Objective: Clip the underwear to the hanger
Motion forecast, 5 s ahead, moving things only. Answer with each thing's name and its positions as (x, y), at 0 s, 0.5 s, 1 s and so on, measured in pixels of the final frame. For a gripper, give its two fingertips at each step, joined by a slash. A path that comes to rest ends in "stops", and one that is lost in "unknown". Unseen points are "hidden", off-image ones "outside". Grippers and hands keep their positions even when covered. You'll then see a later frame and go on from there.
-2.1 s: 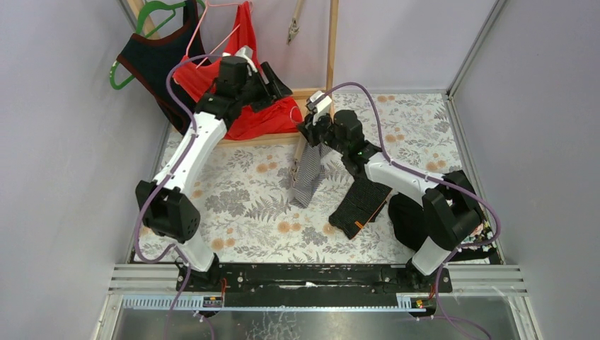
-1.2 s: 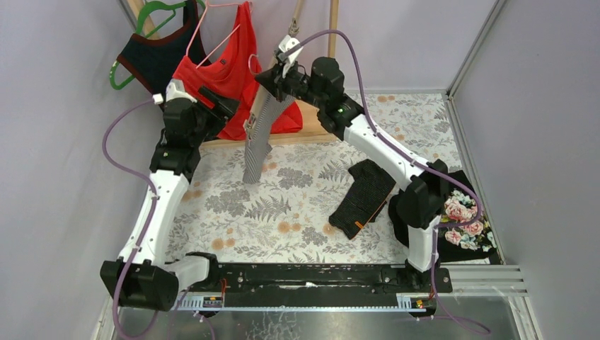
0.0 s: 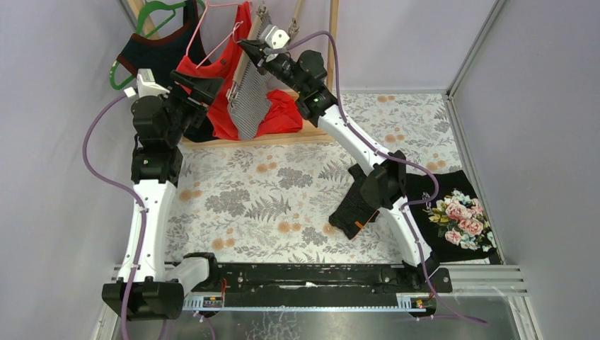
grey striped underwear: (250, 89) (254, 79) (256, 85) (253, 89) (252, 91) (264, 80) (260, 99) (259, 103) stops
wooden clip hanger: (246, 58) (251, 47) (256, 48) (256, 50) (253, 52) (259, 50) (255, 63) stops
robot's left gripper: (212, 98)/(222, 78) (217, 100)/(226, 81) (229, 107)/(226, 87) (234, 107)/(215, 93) (226, 85)/(213, 71) (210, 81)/(219, 61) (217, 68)/(238, 54) (228, 67)/(253, 61) (233, 69)/(249, 67) (244, 69)/(248, 69) (250, 70)/(251, 70)
robot's right gripper: (236, 40)/(236, 40) (245, 26)/(245, 26) (252, 31)/(252, 31) (252, 31)/(253, 31) (253, 33)/(253, 32) (254, 32)/(254, 31) (252, 44)/(253, 43) stops

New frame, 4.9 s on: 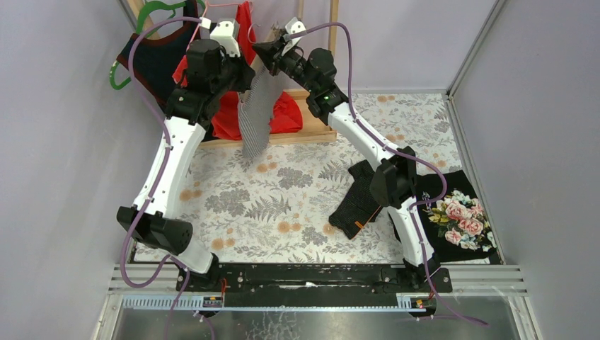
grey striped underwear: (259, 106) (252, 104) (253, 67) (255, 60) (252, 54) (250, 46) (248, 43) (248, 46) (243, 50) (238, 52) (238, 50)
wooden clip hanger: (258, 64) (248, 62) (243, 29) (245, 23) (240, 17) (237, 11) (231, 11) (231, 13) (226, 15) (222, 18) (222, 19)
robot's left gripper: (250, 70)/(251, 70) (242, 69)/(243, 69) (236, 42)/(237, 42) (241, 36)/(241, 36) (234, 30)/(234, 30) (232, 19)/(233, 19) (225, 14)/(226, 14) (227, 16)/(230, 16) (208, 24)/(236, 16) (194, 33)/(223, 21) (225, 82)/(249, 73)
robot's right gripper: (251, 44)/(252, 44) (249, 42)/(259, 33) (277, 57)/(288, 47) (301, 83)/(312, 73) (301, 90)/(312, 80) (301, 91)/(312, 82) (301, 94)/(311, 85) (301, 95)/(315, 85) (315, 74)/(337, 66) (314, 67)/(333, 63) (320, 54)/(329, 52)

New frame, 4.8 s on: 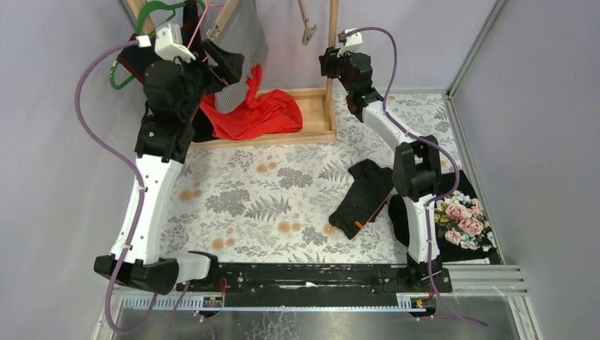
wooden clip hanger: (305, 16) (305, 18) (302, 19) (298, 20) (296, 20) (296, 19) (307, 16) (303, 11) (296, 13) (286, 11) (269, 30)
robot's left gripper: (215, 64)/(241, 54) (241, 88)/(264, 80) (254, 60)/(279, 53) (289, 32)/(317, 26) (287, 34)/(315, 27) (297, 33)/(308, 30) (293, 25)/(299, 23) (288, 13)/(294, 11) (275, 4)/(281, 3) (268, 6)/(274, 4) (240, 35)/(246, 33)
robot's right gripper: (317, 55)/(330, 53) (320, 56)/(329, 54) (319, 63)/(327, 62) (312, 76)/(332, 71) (333, 85)/(355, 80) (333, 90)/(355, 85) (333, 90)/(355, 85) (340, 93)/(363, 88) (344, 95)/(367, 90) stops

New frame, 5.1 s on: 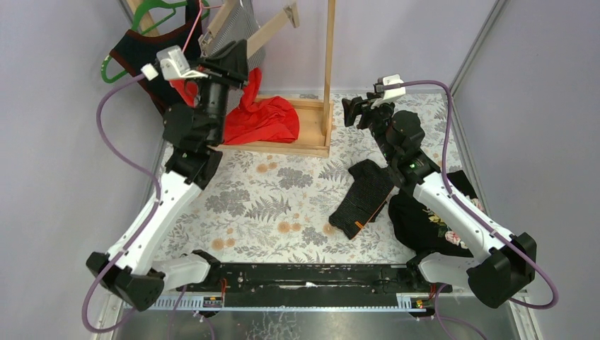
wooden clip hanger: (266, 33) (272, 96) (281, 144) (286, 165) (286, 174) (288, 186) (292, 190) (295, 192) stops
robot's left gripper: (238, 41)/(244, 40) (248, 98)/(252, 96) (263, 154)/(266, 152) (267, 164)/(269, 162) (266, 176)/(269, 173) (274, 186)/(277, 183) (281, 207)/(288, 200) (289, 220)/(300, 211) (287, 219)/(303, 208) (279, 216)/(300, 206) (283, 220)/(305, 212)
robot's right gripper: (342, 98)/(365, 93) (335, 108)/(357, 103) (328, 140)/(348, 136) (315, 169)/(333, 166) (311, 180)/(327, 178) (302, 189)/(317, 187) (301, 185)/(318, 184) (297, 177)/(314, 175) (317, 161)/(337, 161) (362, 161)/(382, 169) (380, 173)/(399, 184)

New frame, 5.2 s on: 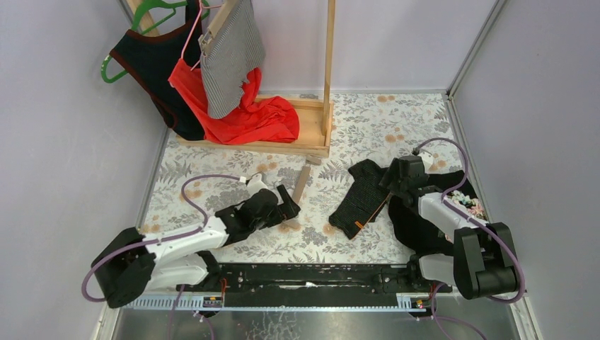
black underwear: (363, 199) (363, 199) (363, 199) (363, 199) (367, 195) (362, 195) (357, 196) (354, 195) stops
robot's left gripper: (277, 218)/(299, 210) (270, 216)/(293, 208) (270, 217)/(293, 209) (270, 218)/(293, 210) (272, 213)/(295, 206) (271, 196)/(294, 189) (264, 193)/(287, 185) (261, 185)/(284, 176) (271, 173)/(293, 163) stops
robot's right gripper: (384, 179)/(401, 190) (383, 174)/(398, 185) (385, 172)/(396, 181) (389, 179)/(392, 182) (389, 164)/(389, 164) (362, 165)/(362, 165) (331, 166)/(337, 166) (333, 168)/(349, 168) (357, 200)/(372, 200) (353, 211)/(371, 211) (354, 215)/(367, 215)

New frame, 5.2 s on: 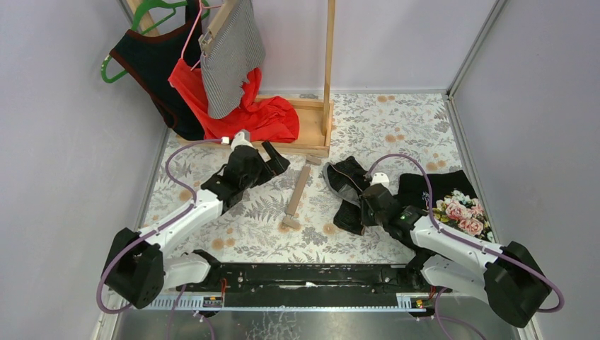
robot's left gripper: (268, 173)/(289, 163) (268, 172)/(288, 161) (261, 169)/(280, 156) (263, 170)/(283, 158) (273, 165)/(290, 152) (285, 166)/(298, 152) (288, 165)/(301, 151) (291, 167)/(303, 154) (293, 172)/(305, 159) (295, 176)/(308, 163) (296, 178)/(308, 165)
robot's right gripper: (359, 215)/(362, 215) (350, 209)/(350, 209) (326, 227)/(332, 224) (318, 180)/(332, 176) (316, 157)/(327, 154) (311, 160)/(319, 158) (305, 173)/(316, 173) (297, 171)/(307, 174) (298, 176)/(308, 180) (296, 175)/(304, 180) (294, 176)/(301, 181)

